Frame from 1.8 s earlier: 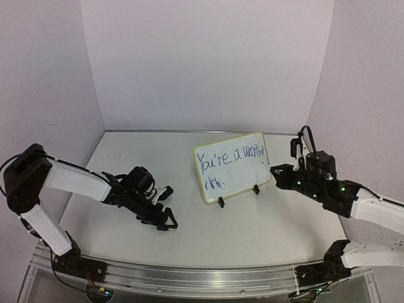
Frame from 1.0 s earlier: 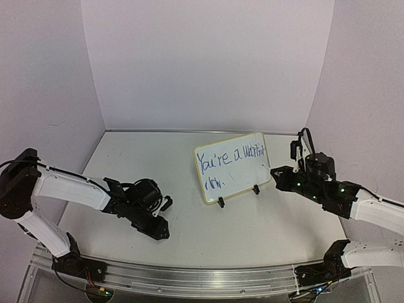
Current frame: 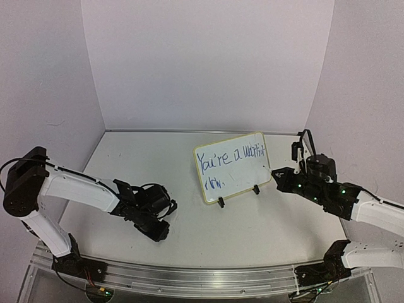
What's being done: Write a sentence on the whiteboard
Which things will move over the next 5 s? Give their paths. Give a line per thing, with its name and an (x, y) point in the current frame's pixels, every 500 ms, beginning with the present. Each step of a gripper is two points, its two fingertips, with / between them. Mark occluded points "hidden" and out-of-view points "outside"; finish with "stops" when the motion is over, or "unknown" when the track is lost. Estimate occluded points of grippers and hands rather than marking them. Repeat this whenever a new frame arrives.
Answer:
white marker: (276, 173) (277, 183) (261, 203) (252, 209) (248, 211) (244, 213) (241, 214) (240, 214) stops
blue marker cap: hidden hidden (183, 215) (193, 219) (205, 225) (210, 225) (213, 225) (215, 225) stops
left gripper: (158, 241)/(164, 239) (159, 240)/(165, 237) (175, 225)/(178, 222) (189, 224)/(191, 220) (201, 229)/(202, 225) (205, 230)/(206, 225) (208, 230)/(209, 225) (210, 230)/(211, 225) stops
right gripper: (271, 174)/(273, 171) (273, 183)/(273, 180) (260, 204)/(259, 200) (254, 210)/(253, 207) (251, 212)/(250, 208) (246, 214)/(245, 210) (244, 214)/(242, 211) stops

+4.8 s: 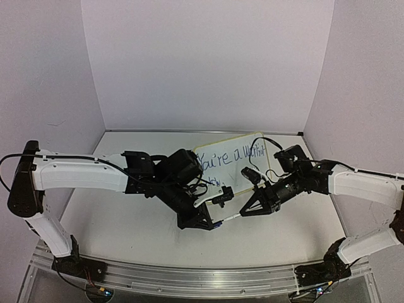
white marker: (237, 215) (237, 216) (237, 217) (236, 219) (235, 220) (234, 220) (235, 220) (235, 220) (237, 219) (252, 215) (261, 213)
blue marker cap: (217, 225) (217, 225) (217, 225) (216, 227) (217, 228) (218, 227) (222, 225) (222, 225) (224, 223) (238, 218) (247, 215)
left gripper: (211, 229)/(213, 225) (211, 229)/(213, 225) (211, 229)/(213, 225) (211, 231)/(213, 227) (212, 232)/(214, 228) (214, 232)/(215, 227) (217, 229)/(219, 225) (218, 229)/(219, 225) (214, 224)/(216, 219) (190, 191)/(191, 187) (163, 168)/(163, 164)
right gripper: (242, 216)/(240, 212) (241, 217)/(240, 213) (241, 218)/(239, 214) (240, 220)/(238, 216) (239, 221)/(237, 217) (238, 221)/(236, 218) (236, 222)/(234, 218) (235, 221)/(233, 218) (237, 221)/(235, 217) (250, 218)/(247, 214) (270, 215)/(258, 211)

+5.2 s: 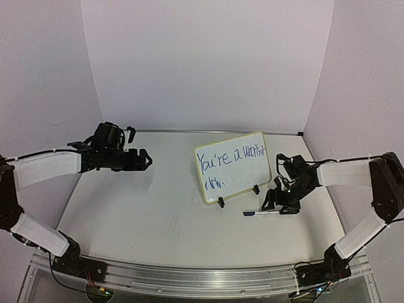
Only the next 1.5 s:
left gripper: (151, 163)/(151, 159) (115, 152)/(110, 134) (105, 167)/(100, 149) (105, 179)/(100, 160)
right gripper: (280, 213)/(261, 210) (296, 180)/(286, 178) (307, 185)/(300, 182) (311, 192)/(303, 186)

